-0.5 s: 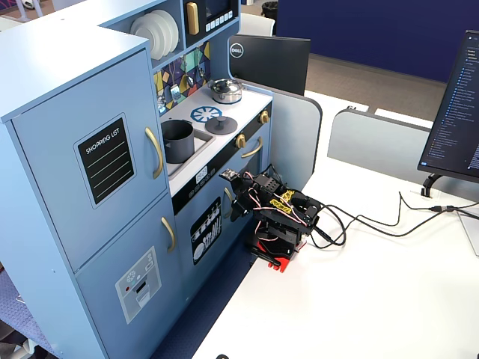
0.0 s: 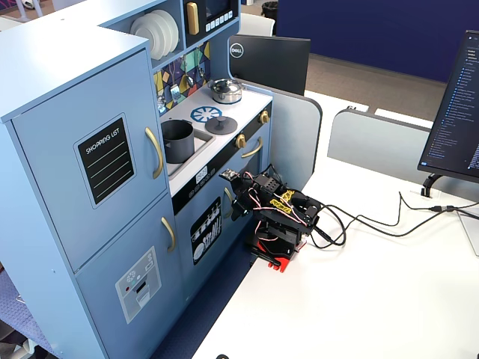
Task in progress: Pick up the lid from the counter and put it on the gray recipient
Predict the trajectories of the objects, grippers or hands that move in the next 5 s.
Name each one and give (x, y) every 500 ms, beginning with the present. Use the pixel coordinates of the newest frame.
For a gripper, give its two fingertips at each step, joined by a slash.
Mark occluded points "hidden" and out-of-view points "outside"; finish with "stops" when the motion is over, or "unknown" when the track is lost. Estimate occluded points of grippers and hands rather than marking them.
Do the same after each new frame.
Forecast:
gray pot lid: (221, 125) (221, 125) (221, 125) (221, 125) (221, 125) (221, 125) (221, 125) (220, 123) (215, 119) (192, 118) (178, 121)
black robot gripper: (232, 221)/(234, 219) (229, 184)/(230, 181) (225, 146)/(227, 144) (221, 130)/(224, 126) (215, 128)/(222, 123) (210, 125)/(221, 119) (209, 124)/(220, 118) (214, 121)/(220, 117) (209, 115)/(215, 112) (187, 115)/(192, 111) (171, 118)/(176, 113)

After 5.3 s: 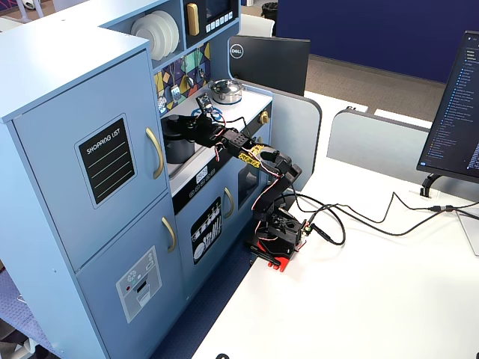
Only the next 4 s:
black robot gripper: (168, 123)/(173, 118) (169, 123)/(174, 119) (168, 126)/(177, 120) (168, 128)/(180, 121) (184, 152)/(194, 146) (205, 182)/(211, 177) (226, 211)/(228, 209) (231, 222)/(233, 221) (231, 222)/(233, 221)

